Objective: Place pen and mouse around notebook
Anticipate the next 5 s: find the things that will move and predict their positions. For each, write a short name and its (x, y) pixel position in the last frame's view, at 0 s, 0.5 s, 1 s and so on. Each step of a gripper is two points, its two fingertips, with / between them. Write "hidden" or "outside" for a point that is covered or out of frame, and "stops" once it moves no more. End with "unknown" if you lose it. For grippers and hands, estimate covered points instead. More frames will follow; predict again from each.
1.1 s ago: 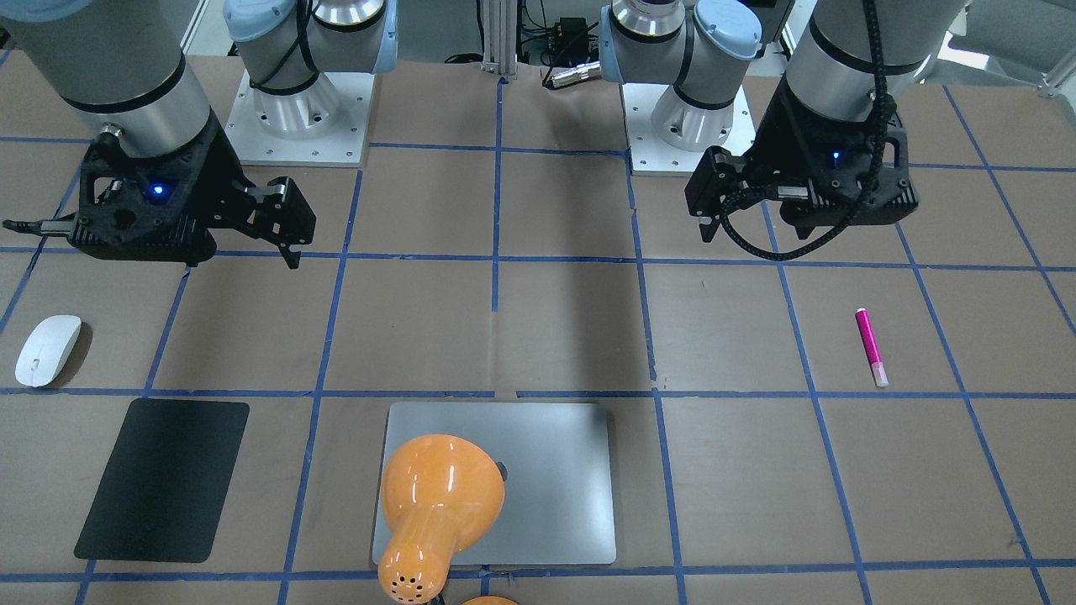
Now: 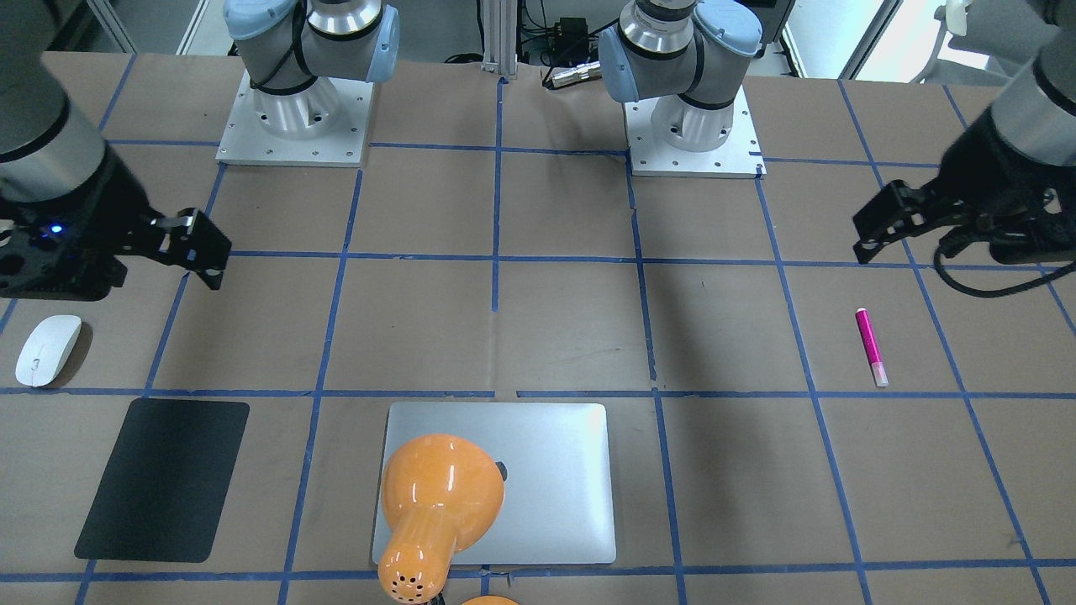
pink pen: (871, 346) (871, 346) (871, 346) (869, 347) (868, 348) (872, 345) (763, 345) (638, 346) (558, 340) (529, 327) (499, 314)
white computer mouse: (49, 350) (49, 350) (49, 350) (47, 351) (45, 353) (39, 357) (69, 399) (104, 446) (129, 472) (144, 476) (158, 480)
robot's left gripper: (936, 251)/(857, 256) (973, 291)/(909, 292) (915, 344)/(858, 338) (892, 348)/(843, 340) (869, 348)/(859, 346) (873, 346)/(864, 345) (820, 345)/(811, 348) (659, 350)/(653, 357) (529, 327)/(525, 336) (494, 309)/(492, 318) (501, 293)/(494, 321)
robot's right gripper: (220, 283)/(132, 280) (103, 338)/(26, 342) (72, 338)/(8, 340) (80, 344)/(18, 347) (77, 342)/(14, 344) (71, 346)/(23, 347) (41, 361)/outside (99, 421)/(51, 419) (174, 470)/(130, 467) (187, 473)/(145, 468) (184, 472)/(115, 466)

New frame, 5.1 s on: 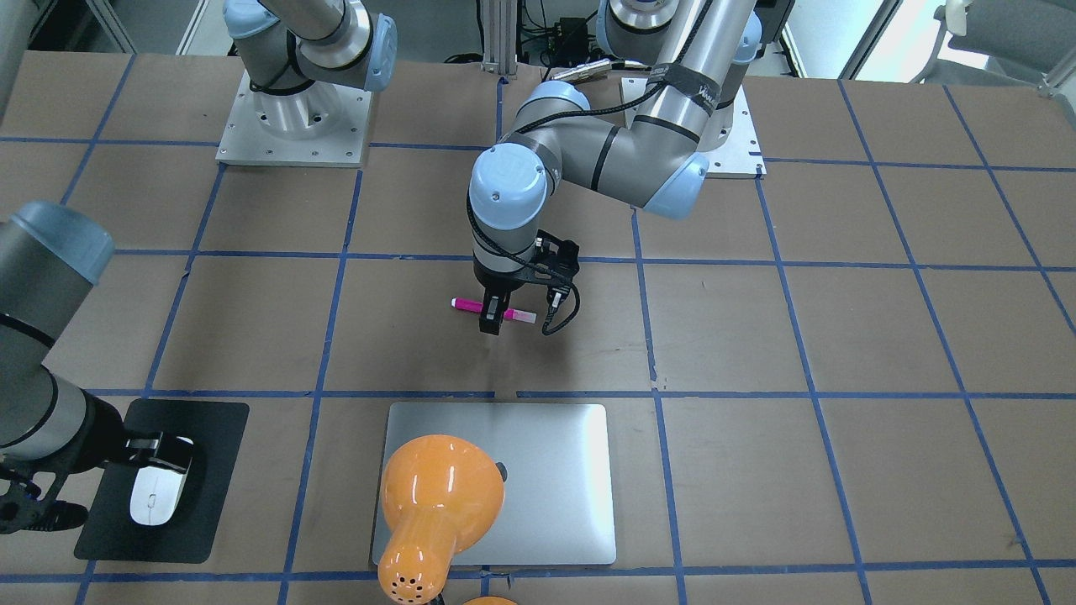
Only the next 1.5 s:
robot's left gripper: (505, 287)/(495, 324) (562, 241)/(528, 290) (707, 186)/(638, 206) (779, 210)/(697, 212)
robot's right gripper: (185, 462)/(113, 457) (240, 343)/(155, 343) (282, 215)/(189, 214) (290, 232)/(201, 229)

